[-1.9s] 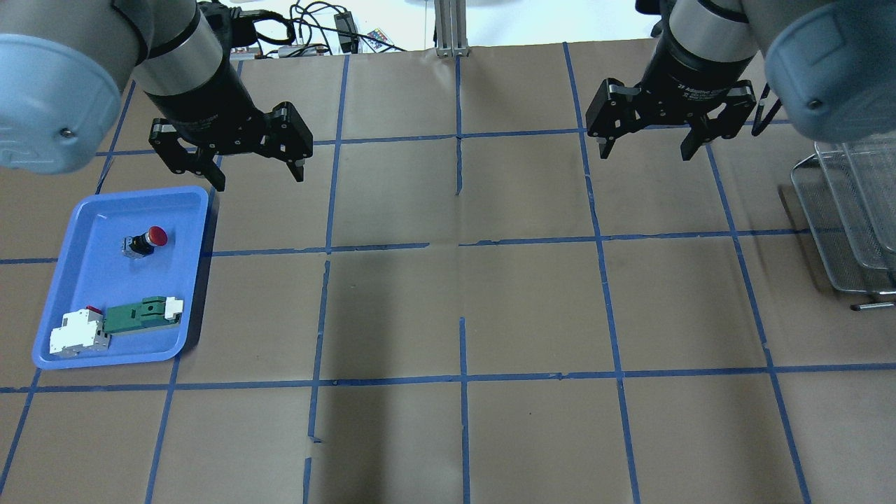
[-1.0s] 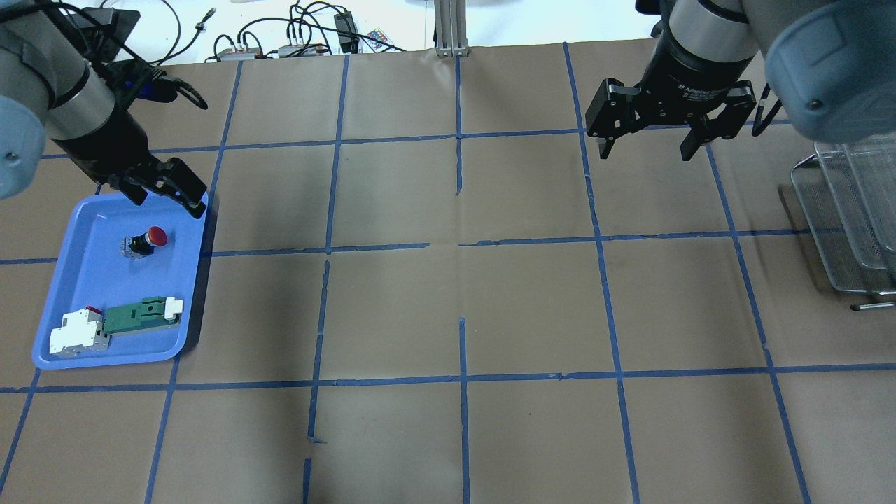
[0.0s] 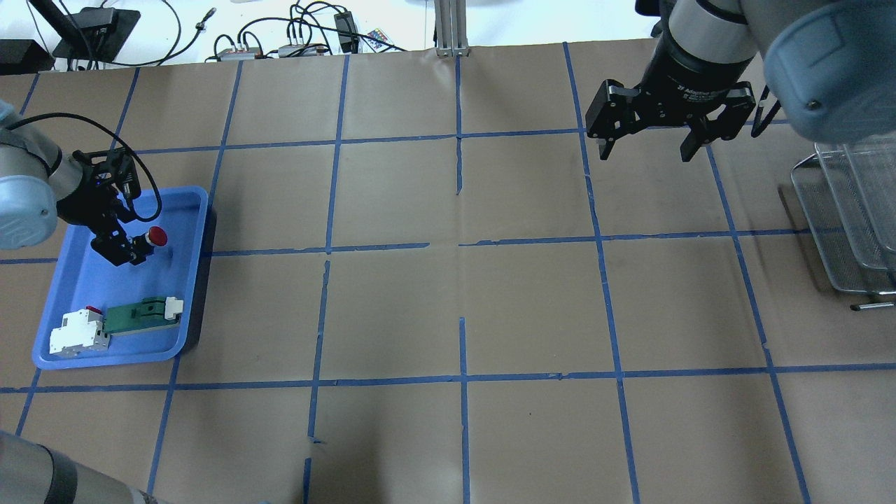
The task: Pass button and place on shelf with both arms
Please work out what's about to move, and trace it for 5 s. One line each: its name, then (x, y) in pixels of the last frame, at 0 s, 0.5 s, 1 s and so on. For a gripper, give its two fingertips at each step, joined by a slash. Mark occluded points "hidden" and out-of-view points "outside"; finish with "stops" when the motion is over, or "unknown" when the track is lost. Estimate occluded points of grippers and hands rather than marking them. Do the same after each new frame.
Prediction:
red push button: (144, 241) (144, 241) (148, 241) (222, 210) (318, 171) (427, 131) (521, 120) (577, 118) (600, 117) (610, 113) (616, 113)
robot's left gripper: (132, 222)/(141, 260) (140, 236)/(147, 272) (141, 243)/(144, 259) (172, 221)/(173, 235) (291, 177)/(293, 192) (423, 135)/(427, 152) (521, 126)/(526, 145) (572, 123)/(576, 144) (586, 121)/(591, 143) (599, 117)/(603, 140) (606, 115)/(610, 139)
robot's right gripper: (607, 154)/(682, 156) (606, 160)/(680, 162) (606, 154)/(680, 155) (608, 134)/(685, 134) (638, 113)/(710, 102) (625, 128)/(673, 96) (669, 126)/(686, 73) (676, 129)/(676, 65) (659, 131)/(656, 61) (646, 146)/(641, 77) (642, 156)/(634, 88)

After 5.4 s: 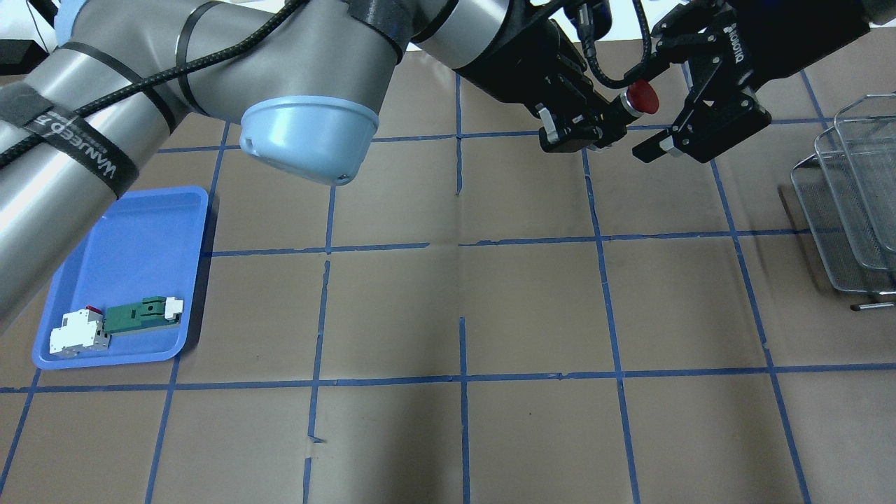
red push button: (622, 113) (623, 113) (624, 113) (624, 115) (644, 122) (697, 138) hidden hidden hidden hidden hidden
robot's left gripper: (606, 116)/(610, 141) (607, 116)/(612, 141) (608, 117)/(613, 142) (607, 112)/(611, 140) (587, 88)/(599, 156) (490, 146)/(516, 206) (409, 166)/(454, 209) (390, 168)/(437, 210) (397, 166)/(445, 206) stops
robot's right gripper: (635, 154)/(628, 86) (625, 147)/(620, 81) (617, 134)/(615, 104) (617, 134)/(615, 106) (617, 134)/(616, 108) (695, 151)/(695, 130) (870, 153)/(872, 134) outside outside outside outside

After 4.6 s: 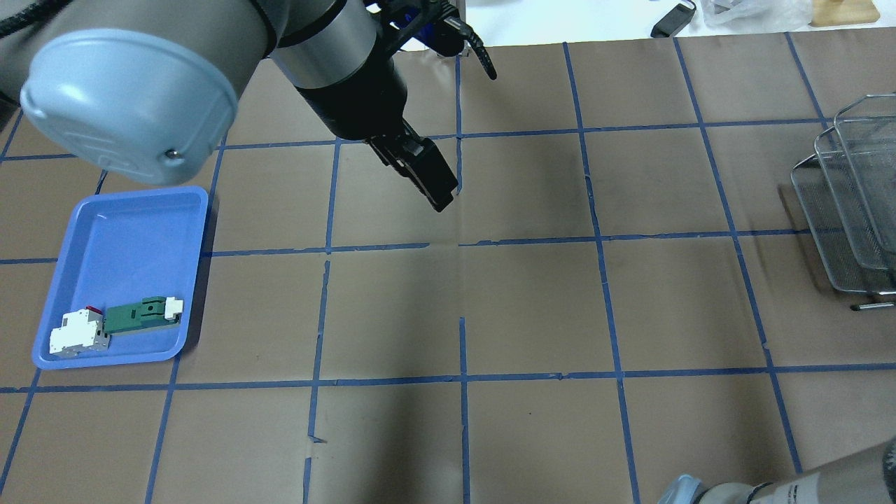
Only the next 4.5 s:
robot's right gripper: outside outside (810, 145)/(849, 96) (691, 154)/(749, 115) (628, 158)/(698, 135) (622, 135)/(699, 131) (621, 136)/(697, 134) (623, 137)/(699, 136) (623, 137)/(700, 136) (633, 142)/(710, 139)

